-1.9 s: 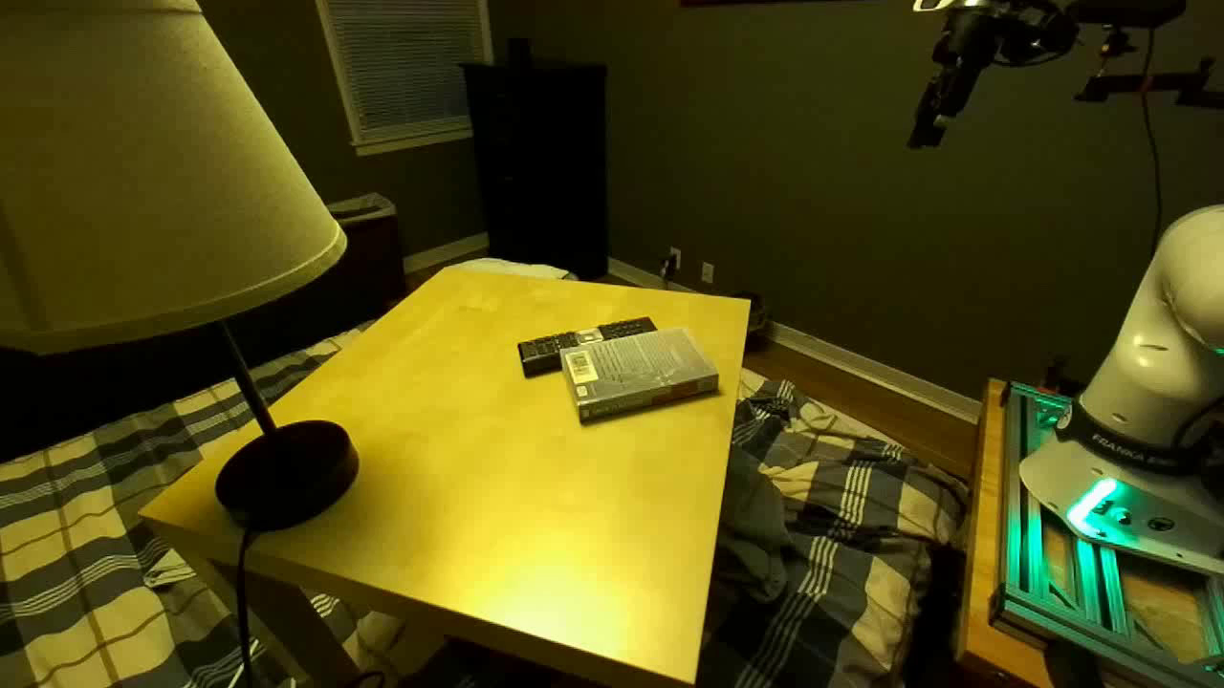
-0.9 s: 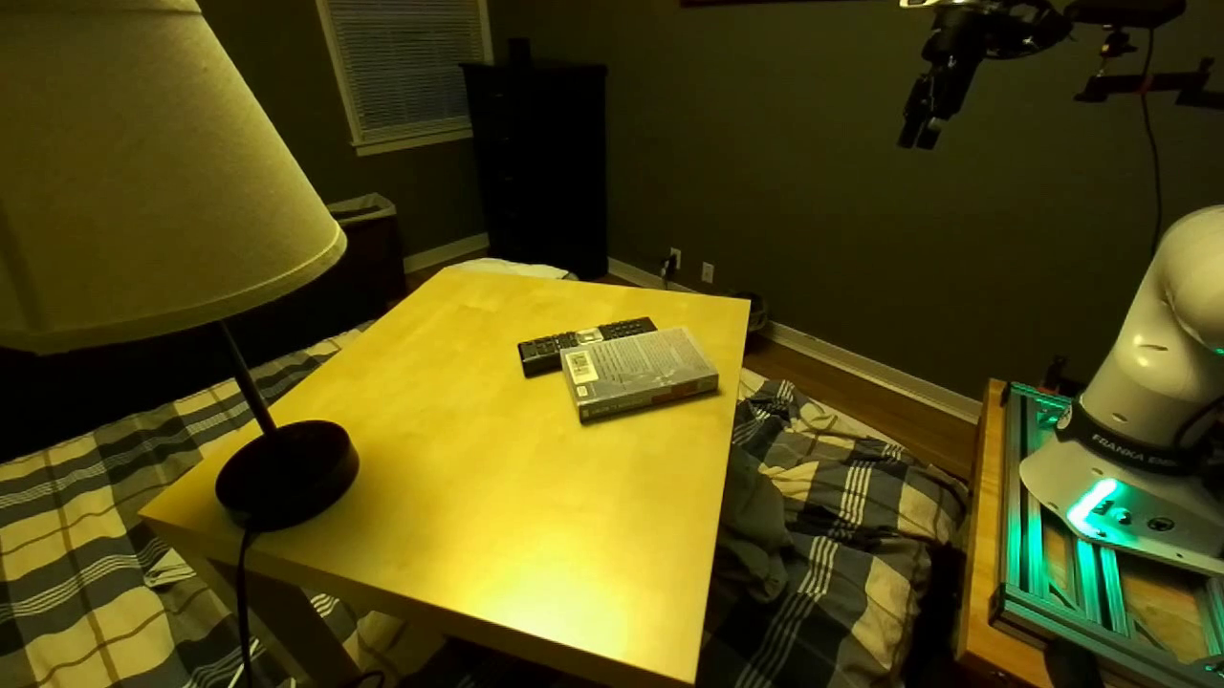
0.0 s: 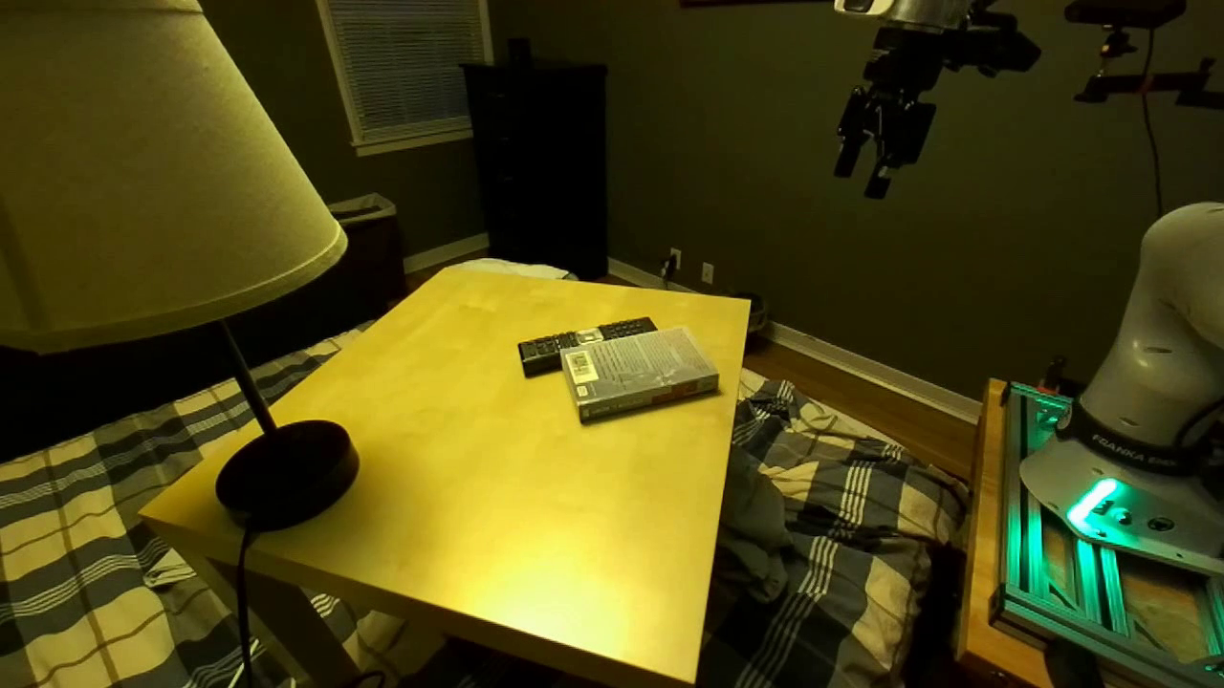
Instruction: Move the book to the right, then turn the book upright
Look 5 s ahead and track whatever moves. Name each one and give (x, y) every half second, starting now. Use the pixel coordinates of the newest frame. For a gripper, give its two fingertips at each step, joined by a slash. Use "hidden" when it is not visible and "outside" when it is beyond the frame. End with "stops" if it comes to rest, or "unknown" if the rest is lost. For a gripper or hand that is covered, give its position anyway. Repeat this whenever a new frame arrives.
gripper: (842, 175)/(871, 196) (819, 216)/(855, 249) (815, 226)/(853, 260) (790, 232)/(833, 267) (708, 279)/(749, 322) (649, 306)/(690, 354) (639, 322)/(678, 369) (640, 336)/(673, 380) (641, 340)/(669, 382) (642, 341)/(669, 383) (651, 338)/(680, 376)

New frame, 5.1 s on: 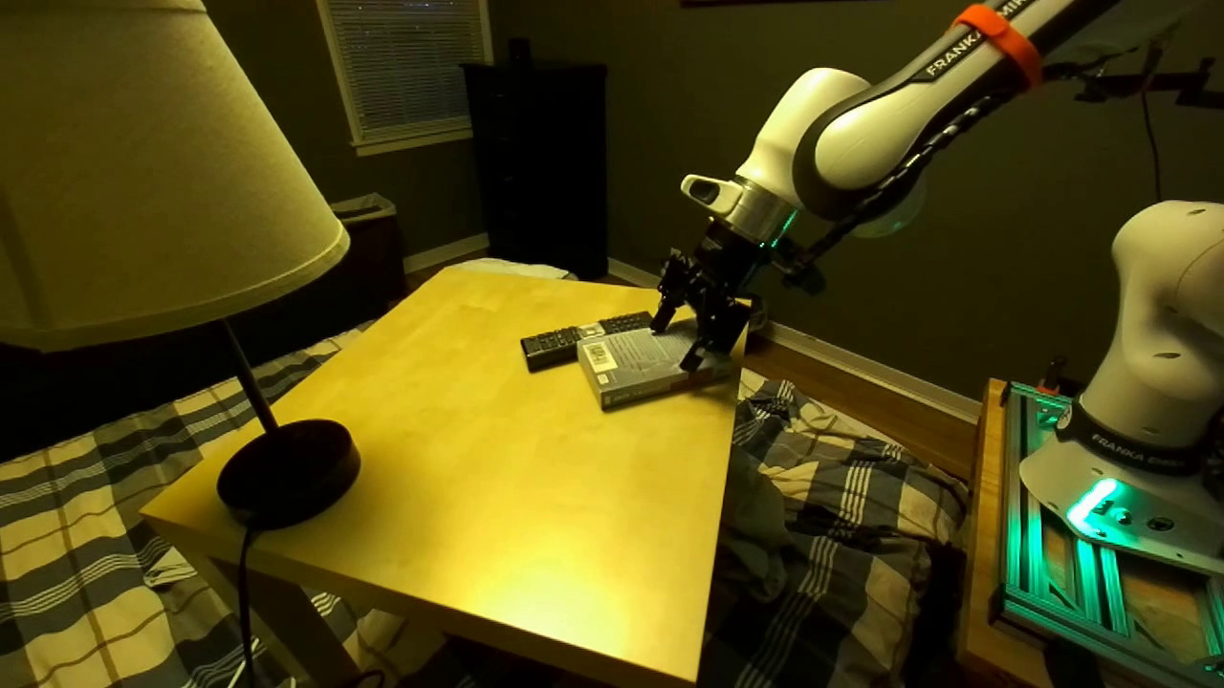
grey paperback book: (658, 361) (681, 347) (696, 341) (699, 337) (696, 329) (692, 318) (684, 309) (679, 304) stops
black remote control: (589, 340) (591, 333) (591, 333) (591, 333) (590, 332) (585, 329) (578, 328) (574, 327) stops
gripper: (656, 333)/(685, 370) (680, 319)/(713, 353) (704, 314)/(749, 341) (703, 311)/(755, 336) (699, 299)/(752, 320) (692, 290)/(743, 308) (683, 282)/(735, 297) (672, 278)/(724, 290) (661, 276)/(714, 285) (655, 272)/(709, 281) (676, 231)/(733, 240)

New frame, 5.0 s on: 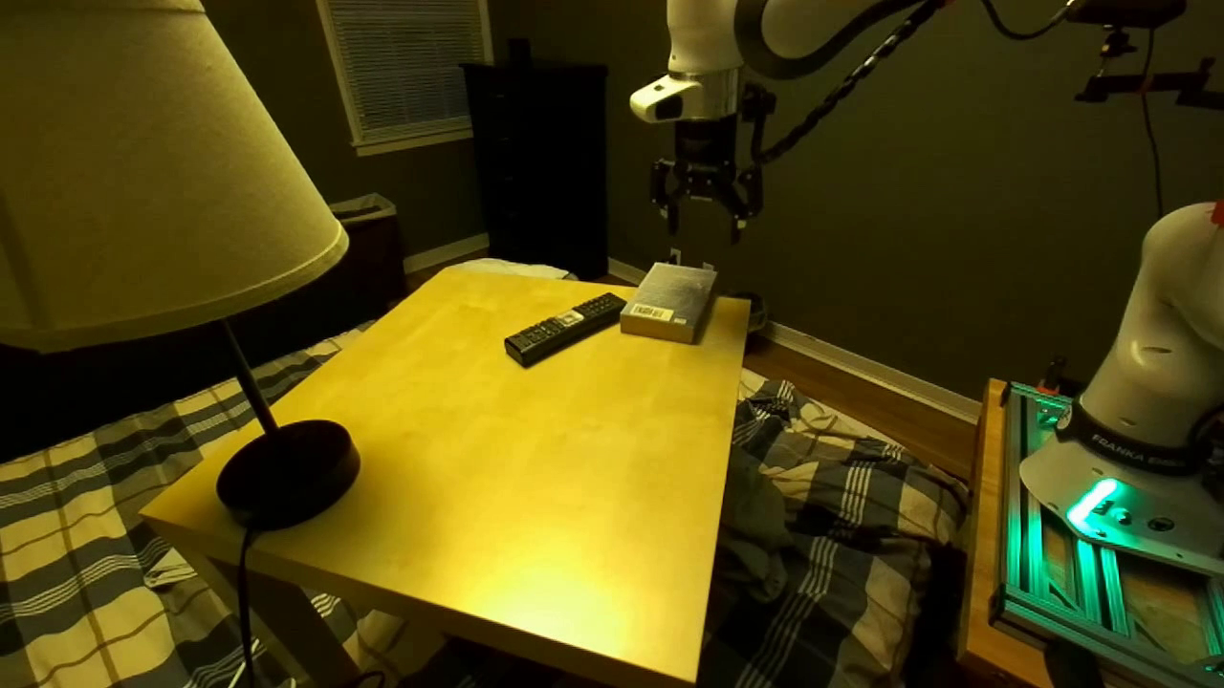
gripper: (676, 231)/(733, 240) (721, 193)/(777, 203) (728, 189)/(783, 199) (732, 177)/(774, 188) (767, 169)/(789, 174) (782, 166)/(785, 161) (762, 142)/(759, 137) (762, 142)/(758, 138) (762, 142)/(758, 138) (747, 176)/(741, 169) (734, 236)/(723, 220)

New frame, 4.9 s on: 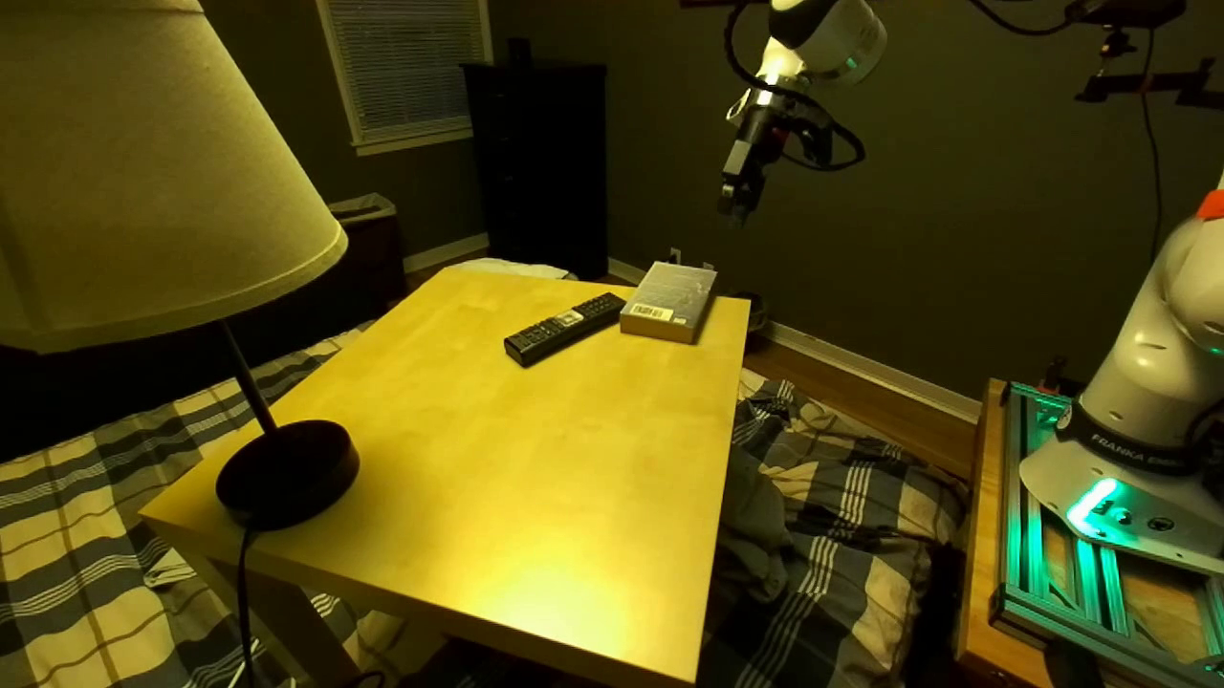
grey paperback book: (669, 302) (669, 302) (669, 302) (668, 303) (664, 297) (672, 275) (701, 241) (717, 232) (719, 235) (696, 230) (669, 247)
gripper: (735, 230)/(724, 216) (733, 262)/(719, 238) (729, 288)/(713, 259) (706, 296)/(691, 262) (685, 287)/(678, 272) (687, 245)/(682, 230) (709, 196)/(698, 181) (723, 207)/(708, 195) (722, 208)/(707, 197) (713, 203)/(694, 195) (700, 221)/(680, 218)

